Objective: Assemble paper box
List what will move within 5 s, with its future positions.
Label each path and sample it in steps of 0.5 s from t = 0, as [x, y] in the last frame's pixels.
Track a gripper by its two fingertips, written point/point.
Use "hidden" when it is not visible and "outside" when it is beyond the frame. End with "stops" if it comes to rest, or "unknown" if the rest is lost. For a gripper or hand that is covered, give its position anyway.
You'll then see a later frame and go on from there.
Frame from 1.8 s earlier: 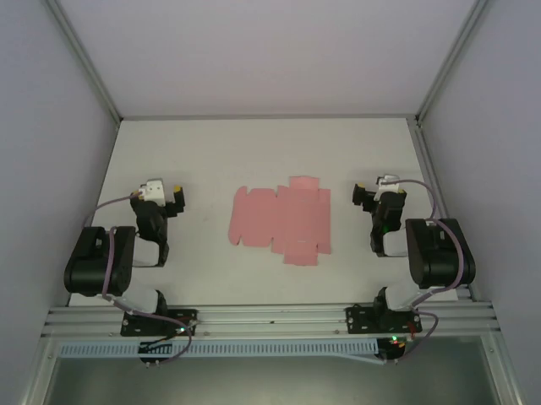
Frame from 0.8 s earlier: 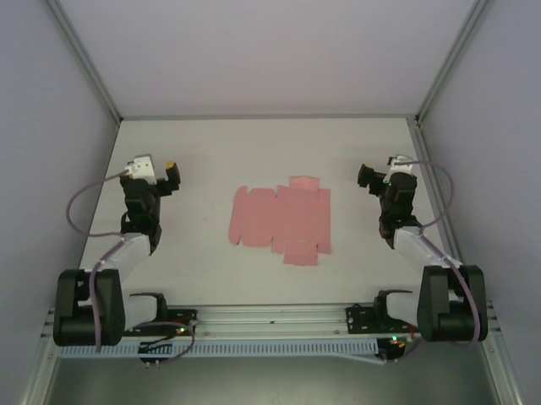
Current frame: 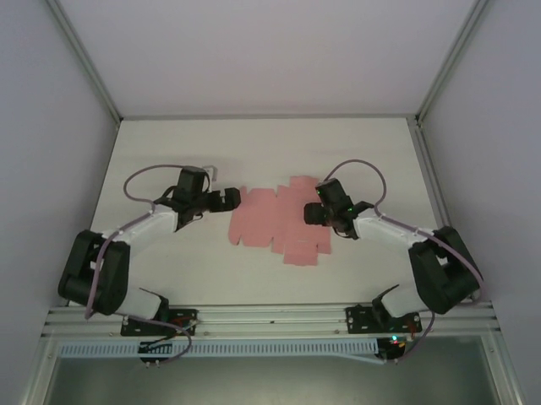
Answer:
pink paper box: [283, 219] [282, 217] [283, 215] [290, 213] [294, 211] [294, 204] [298, 182] [301, 159] [298, 158] [293, 186] [288, 209]
robot's left gripper: [210, 197]/[236, 194] [225, 208]/[248, 205] [235, 208]/[254, 206] [251, 198]/[264, 197] [261, 196]/[274, 196] [265, 200]/[272, 200] [267, 178]/[267, 178] [259, 170]/[260, 170] [254, 168]/[254, 168] [220, 179]/[246, 183] [207, 192]/[235, 193]
robot's right gripper: [309, 211]/[329, 210] [316, 216]/[327, 216] [316, 215]/[327, 216] [317, 216]/[327, 216] [317, 217]/[328, 218] [318, 216]/[330, 218] [326, 192]/[348, 195] [331, 171]/[342, 170] [339, 169]/[340, 168] [326, 194]/[326, 193] [322, 204]/[322, 204]

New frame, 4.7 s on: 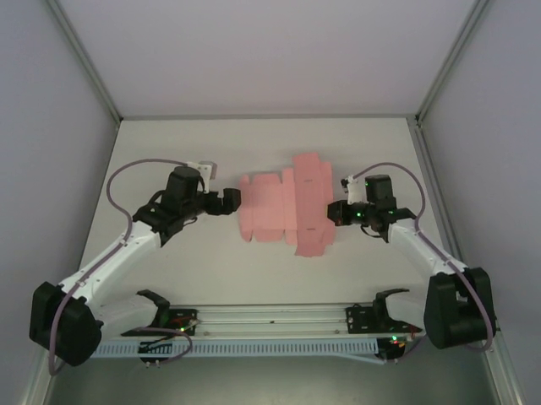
pink paper box: [289, 205] [288, 211] [286, 217] [285, 221] [284, 226] [281, 227] [275, 221] [271, 217] [269, 217] [269, 218] [274, 219]
robot's left gripper: [208, 190]/[236, 191] [209, 188]/[238, 188] [218, 174]/[244, 174] [226, 177]/[251, 177] [236, 185]/[261, 187] [244, 185]/[269, 186] [228, 183]/[253, 183] [189, 201]/[215, 195] [202, 199]/[225, 194] [223, 201]/[243, 200] [234, 201]/[256, 202]
robot's right gripper: [325, 209]/[325, 208] [317, 196]/[318, 196] [304, 189]/[304, 189] [298, 189]/[298, 189] [296, 192]/[296, 192] [298, 193]/[298, 193] [300, 188]/[300, 188] [301, 186]/[301, 186] [299, 187]/[299, 187] [297, 189]/[298, 189] [298, 192]/[298, 192]

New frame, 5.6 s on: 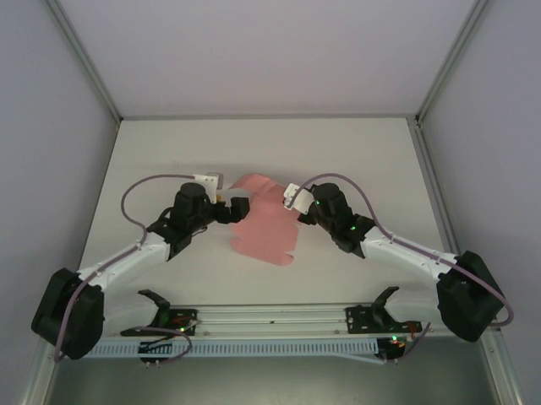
pink paper box: [270, 219] [271, 223] [273, 226] [276, 227] [281, 228] [285, 231] [286, 234] [284, 231] [284, 232] [286, 231] [289, 234]
robot's left gripper: [221, 196]/[246, 198] [198, 196]/[225, 195] [187, 187]/[213, 182] [222, 189]/[245, 195] [235, 197]/[252, 204] [237, 207]/[252, 213] [243, 212]/[257, 219] [241, 208]/[258, 216] [251, 211]/[262, 217] [249, 213]/[264, 221] [246, 213]/[259, 222]
robot's right gripper: [298, 191]/[298, 191] [294, 190]/[294, 190] [290, 190]/[290, 190] [289, 190]/[289, 189] [290, 190]/[290, 190] [289, 193]/[289, 193] [288, 195]/[288, 195] [290, 196]/[290, 196] [290, 199]/[290, 198] [289, 201]/[289, 201] [290, 204]/[290, 204]

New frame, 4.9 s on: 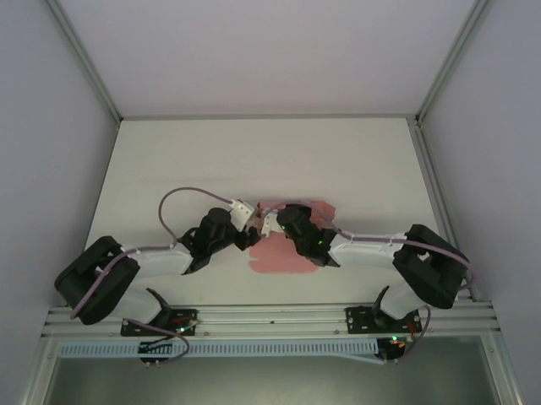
pink paper box: [289, 234] [289, 235] [288, 236] [287, 237] [287, 238] [286, 239] [279, 242] [276, 245] stops
robot's left gripper: [250, 214]/[262, 224] [243, 216]/[255, 225] [256, 212]/[268, 222] [260, 210]/[266, 214] [261, 205]/[262, 206] [252, 208]/[263, 213] [257, 210]/[257, 210] [256, 212]/[256, 212] [258, 212]/[258, 212] [255, 214]/[258, 215] [254, 215]/[254, 215]
robot's right gripper: [290, 203]/[290, 203] [290, 202]/[290, 202] [289, 203]/[289, 203] [290, 204]/[290, 203] [292, 203]/[292, 203] [290, 204]/[290, 204] [286, 211]/[289, 203] [289, 189]/[318, 166] [271, 191]/[295, 174] [265, 207]/[287, 189] [264, 204]/[287, 187]

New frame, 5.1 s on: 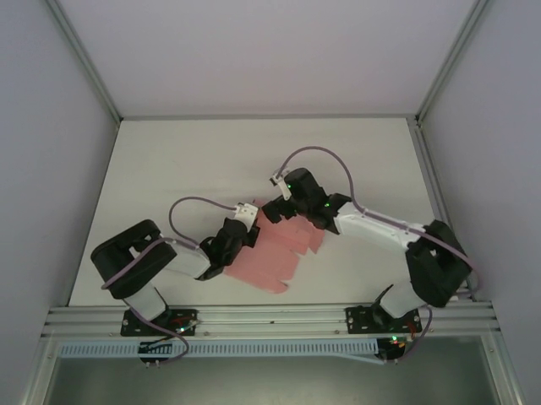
pink paper box: [271, 245] [267, 227] [265, 227] [265, 226] [263, 224] [260, 222] [257, 221] [255, 220] [253, 220] stops
robot's left gripper: [252, 213]/[253, 213] [241, 198]/[241, 198] [241, 198]/[241, 198] [242, 196]/[242, 196] [226, 191]/[226, 191] stops
robot's right gripper: [267, 204]/[291, 186] [306, 188]/[339, 177] [289, 201]/[318, 191] [291, 197]/[318, 191] [318, 204]/[344, 204] [305, 214]/[331, 212] [292, 200]/[317, 196] [272, 198]/[297, 192] [287, 196]/[314, 190] [329, 193]/[359, 195] [300, 197]/[327, 191]

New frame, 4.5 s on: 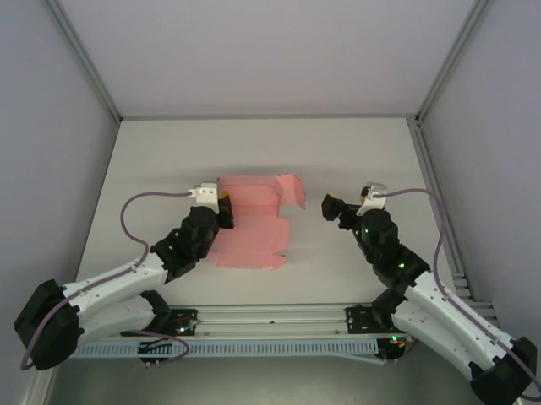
pink paper box: [252, 220] [250, 221] [247, 222] [247, 222] [248, 223] [249, 224] [250, 224] [251, 224] [255, 219] [264, 213] [267, 216]
robot's left gripper: [223, 192]/[223, 192] [227, 194]/[227, 194] [226, 194]/[226, 194] [223, 193]/[223, 193] [225, 194]/[225, 194] [225, 195]/[226, 195] [226, 195]/[226, 195] [228, 195]/[228, 195] [228, 191]/[228, 191] [230, 188]/[230, 188] [235, 192]/[235, 192]
robot's right gripper: [330, 193]/[360, 195] [300, 197]/[326, 191] [278, 202]/[299, 192] [279, 197]/[303, 187] [294, 204]/[319, 190] [277, 205]/[296, 191] [271, 202]/[288, 187] [268, 196]/[280, 189] [277, 187]/[281, 185] [286, 176]/[288, 176] [292, 183]/[294, 183]

